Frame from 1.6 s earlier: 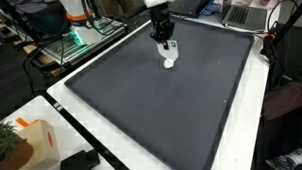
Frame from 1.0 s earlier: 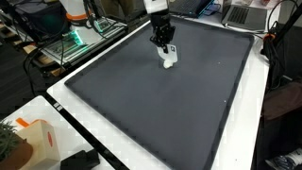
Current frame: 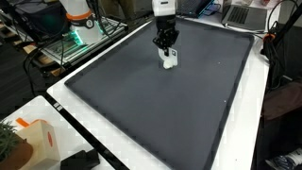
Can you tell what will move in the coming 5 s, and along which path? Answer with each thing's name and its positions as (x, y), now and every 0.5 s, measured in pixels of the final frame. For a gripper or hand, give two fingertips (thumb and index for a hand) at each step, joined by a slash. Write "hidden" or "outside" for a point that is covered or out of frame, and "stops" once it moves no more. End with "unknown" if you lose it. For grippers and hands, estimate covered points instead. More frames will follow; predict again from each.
white plastic dough scraper: (168, 57) (168, 58) (168, 58) (168, 59) (167, 56) (166, 55) (170, 54) (170, 47) (167, 31) (161, 20) (157, 10)
gripper: (167, 56)/(168, 56) (167, 57)/(168, 57) (167, 58)/(168, 58) (167, 58)/(167, 58) (165, 57)/(166, 56) (165, 55)/(165, 55) (169, 55)/(170, 55) (168, 48)/(169, 48) (166, 31)/(166, 30) (158, 18)/(158, 18) (156, 14)/(156, 14)

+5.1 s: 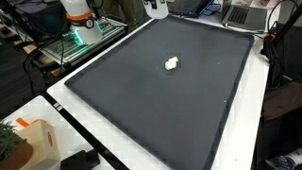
white plastic dough scraper: (156, 8) (153, 1) (152, 0) (148, 1) (148, 1) (143, 2) (145, 2) hidden hidden hidden hidden
gripper: (155, 9)/(155, 9) outside outside outside outside outside outside outside (126, 3)/outside (126, 3)/outside (142, 17)/(158, 9)

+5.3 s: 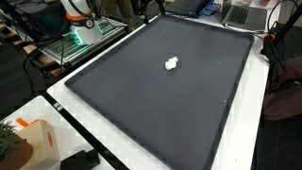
gripper: (148, 25)/(163, 16) (152, 29)/(166, 19) (157, 37)/(172, 27) (155, 35)/(172, 27) (156, 36)/(174, 28) (158, 40)/(175, 33) (157, 45)/(173, 39) (159, 51)/(175, 45) (162, 56)/(178, 50) (162, 60)/(178, 55) (160, 62)/(175, 58)

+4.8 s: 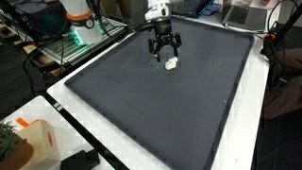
gripper: (160, 62)/(176, 57) (160, 62)/(176, 57) (157, 53)/(173, 49) (162, 46)/(179, 41) (165, 44)/(181, 38) (169, 39)/(186, 32) (168, 41)/(185, 34) (158, 57)/(177, 50) (160, 59)/(181, 53) (157, 65)/(177, 62) (157, 65)/(176, 63)

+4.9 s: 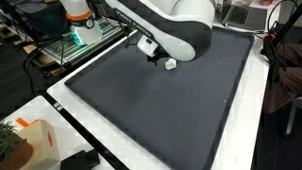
gripper: (157, 66)/(175, 64) (158, 65)/(177, 63) (158, 60)/(178, 58) (151, 36)/(169, 31) (141, 13)/(156, 9) (143, 6)/(157, 2) outside outside outside outside outside

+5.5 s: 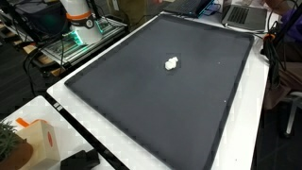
white plastic dough scraper: hidden hidden hidden hidden (155, 1) (153, 5) (159, 21) (162, 30) (163, 40) (164, 47) (166, 50)
human hand: (159, 1)/(161, 2) (138, 4)/(141, 6) outside outside outside outside outside outside outside outside outside
gripper: outside outside outside outside outside (153, 6)/(154, 6) (160, 22)/(161, 22) (162, 29)/(163, 29) (163, 44)/(163, 43) (165, 49)/(165, 48) (166, 51)/(167, 51)

